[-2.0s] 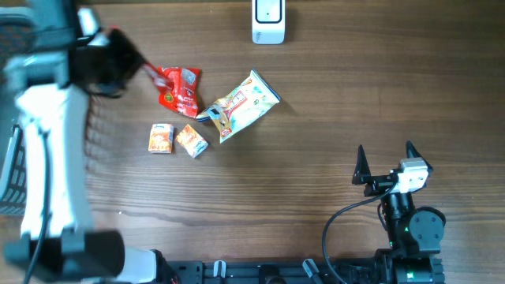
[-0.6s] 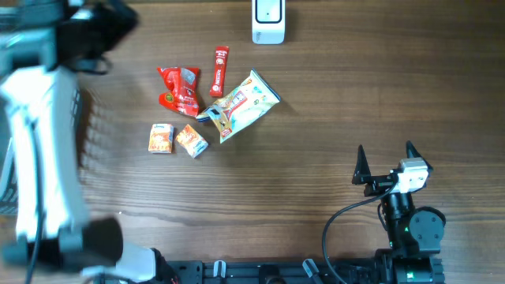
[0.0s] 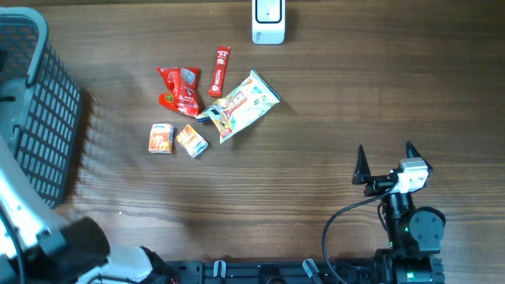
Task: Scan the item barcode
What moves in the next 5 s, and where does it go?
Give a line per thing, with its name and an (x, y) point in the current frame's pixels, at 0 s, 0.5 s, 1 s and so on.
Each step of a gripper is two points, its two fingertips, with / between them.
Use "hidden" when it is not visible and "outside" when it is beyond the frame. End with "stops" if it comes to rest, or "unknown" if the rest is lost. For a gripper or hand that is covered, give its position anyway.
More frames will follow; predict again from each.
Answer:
robot's left gripper: outside outside outside outside/(2, 157) outside outside outside outside outside outside outside

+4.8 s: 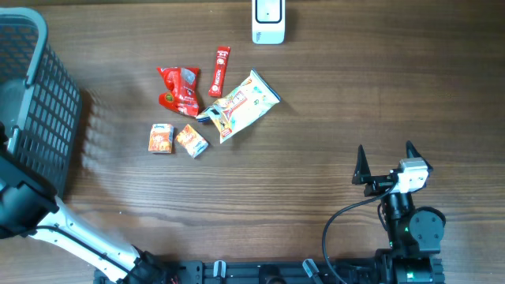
teal tissue pack: hidden hidden hidden hidden (146, 74) (197, 115) (200, 127) stops
robot's left gripper: outside outside outside outside (156, 72)/(156, 72) (208, 110)/(209, 109) (173, 110)/(207, 92) (134, 104)/(140, 100) (128, 106)/(156, 93) (94, 98)/(131, 72) (90, 100)/(127, 73)
robot's right gripper: (361, 146)/(405, 142) (361, 146)/(405, 142) (361, 146)/(405, 142) (361, 146)/(405, 142) (361, 146)/(405, 142) (361, 146)/(405, 142) (361, 146)/(405, 142) (361, 146)/(405, 142) (361, 146)/(405, 142) (361, 146)/(405, 142) (350, 149)/(360, 151)

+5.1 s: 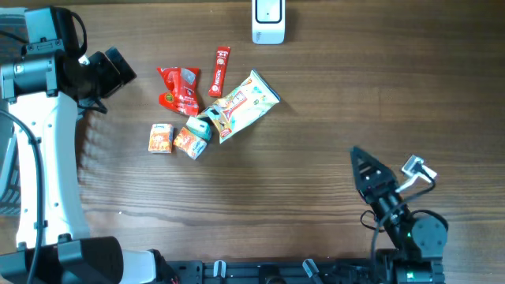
teal tissue pack: (199, 128) (199, 128) (199, 128) (199, 128) (199, 128) (199, 128) (200, 129) (204, 128) (207, 104) (208, 56) (220, 41)
pale yellow snack bag: (241, 106) (241, 106) (241, 106) (241, 106) (241, 106) (241, 106) (241, 106) (241, 106) (249, 99) stops
robot's left gripper: (90, 100)/(127, 74) (91, 99)/(128, 72) (91, 92)/(125, 63) (137, 123)/(176, 106) (176, 145)/(208, 128) (184, 138)/(204, 121) (191, 139)/(202, 127) (203, 128)/(203, 128) (201, 106)/(201, 105) (201, 57)/(201, 56) (219, 34)/(218, 33)
robot's right gripper: (353, 148)/(354, 153) (356, 151)/(362, 141) (311, 126)/(340, 122) (298, 99)/(334, 104) (307, 96)/(345, 102) (308, 102)/(347, 109) (308, 103)/(347, 109) (308, 103)/(347, 110) (304, 107)/(341, 114) (302, 109)/(339, 117) (337, 98)/(374, 114)

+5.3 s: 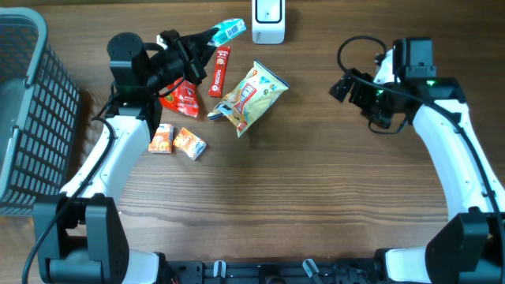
teal tissue pack: (227, 32) (222, 41) (216, 49) (212, 59) (209, 69) (221, 75) (222, 76) (222, 77) (223, 77) (222, 75) (222, 72)
robot's left gripper: (220, 36)/(220, 35) (224, 43)/(224, 42) (214, 53)/(214, 52) (212, 70)/(211, 68) (204, 71)/(204, 70) (216, 77)/(216, 75) (217, 79)/(217, 78) (217, 80)/(217, 78) (217, 80)/(217, 78) (217, 79)/(217, 78) (220, 101)/(213, 56)
robot's right gripper: (328, 90)/(357, 110) (299, 89)/(325, 79) (251, 93)/(264, 59) (242, 92)/(246, 58) (245, 101)/(243, 72) (233, 95)/(233, 67) (232, 88)/(234, 66) (230, 83)/(232, 65) (228, 84)/(229, 65) (229, 79)/(229, 75) (228, 75)/(228, 72)

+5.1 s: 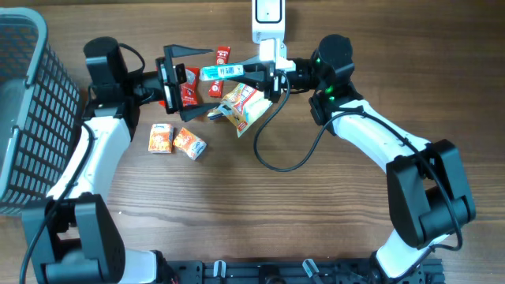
teal tissue pack: (222, 72) (222, 67) (235, 32) (264, 22) (265, 12) (273, 3) (279, 4) (276, 3) (263, 6) (261, 6) (284, 6)
robot's left gripper: (218, 101)/(210, 54) (189, 83)/(172, 40) (182, 89)/(170, 50) (181, 93)/(171, 55) (181, 93)/(171, 55) (181, 94)/(172, 55) (183, 100)/(173, 61) stops
robot's right gripper: (228, 75)/(228, 72) (229, 71)/(229, 67) (243, 39)/(244, 38) (268, 32)/(269, 34) (263, 28)/(263, 30) (278, 10)/(277, 13) (278, 13)/(277, 16) (274, 5)/(273, 9) (263, 13)/(262, 16) (258, 12)/(257, 15) outside

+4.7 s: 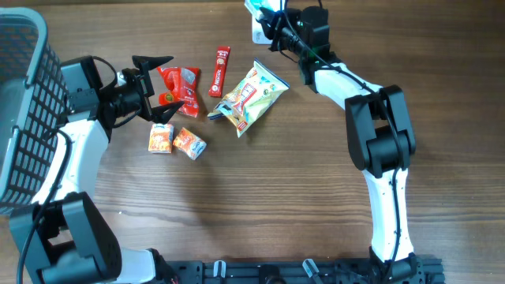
teal tissue pack: (260, 6) (299, 6) (416, 16) (485, 76) (477, 97) stops
pale yellow snack bag: (251, 98) (251, 98) (251, 98) (251, 98) (251, 98) (251, 98) (251, 98) (251, 98) (252, 97) (256, 92) (261, 87)
robot's left gripper: (182, 100)/(173, 61) (182, 100)/(173, 61) (182, 100)/(172, 61) (182, 100)/(172, 61) (182, 101)/(172, 62) (181, 101)/(173, 62) (195, 119)/(207, 89) (171, 132)/(196, 106) (129, 128)/(161, 102) (122, 136)/(156, 109) (122, 137)/(155, 110)
robot's right gripper: (261, 11)/(260, 14) outside (426, 25)/(426, 28) (492, 74)/(493, 78) (492, 72)/outside (489, 57)/outside (398, 15)/(428, 36) (290, 51)/(321, 66) (247, 96)/(273, 107) (228, 120)/(255, 133) (249, 123)/(250, 124)

